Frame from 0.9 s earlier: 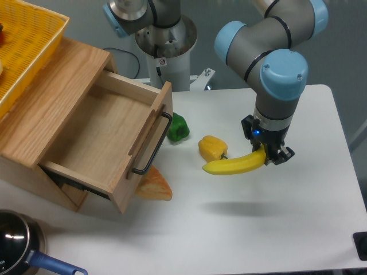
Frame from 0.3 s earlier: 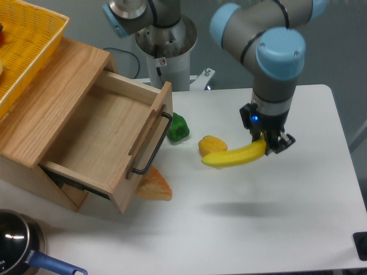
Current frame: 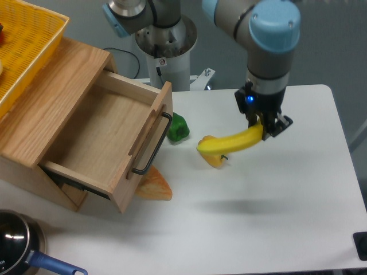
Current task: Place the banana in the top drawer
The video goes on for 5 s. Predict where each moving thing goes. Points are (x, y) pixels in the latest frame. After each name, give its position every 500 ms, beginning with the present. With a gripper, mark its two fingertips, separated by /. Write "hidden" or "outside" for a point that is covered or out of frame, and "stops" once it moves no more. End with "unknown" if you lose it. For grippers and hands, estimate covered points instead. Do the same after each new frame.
yellow banana: (236, 139) (221, 110) (204, 83) (172, 85) (154, 101) (140, 112) (126, 116) (113, 120) (110, 127) (107, 133) (106, 135)
gripper: (261, 133)/(255, 129) (245, 105)/(240, 102) (232, 70)/(227, 67) (197, 76)/(192, 73) (181, 95)/(176, 91) (165, 104)/(160, 101) (144, 107)/(140, 104) (134, 113)/(129, 109) (131, 120)/(126, 117) (128, 125)/(124, 122) (124, 129)/(119, 125)

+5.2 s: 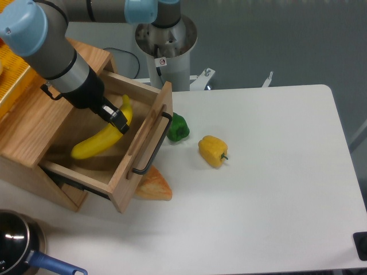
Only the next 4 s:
yellow banana: (105, 136) (104, 136) (108, 140) (111, 143) stops
gripper: (124, 129)/(119, 125) (125, 130)/(117, 125) (125, 133)/(115, 126) (130, 134)/(116, 124) (129, 131)/(113, 120) (139, 122)/(114, 107) (179, 105)/(149, 91) (214, 113)/(184, 96) (236, 132)/(209, 111)

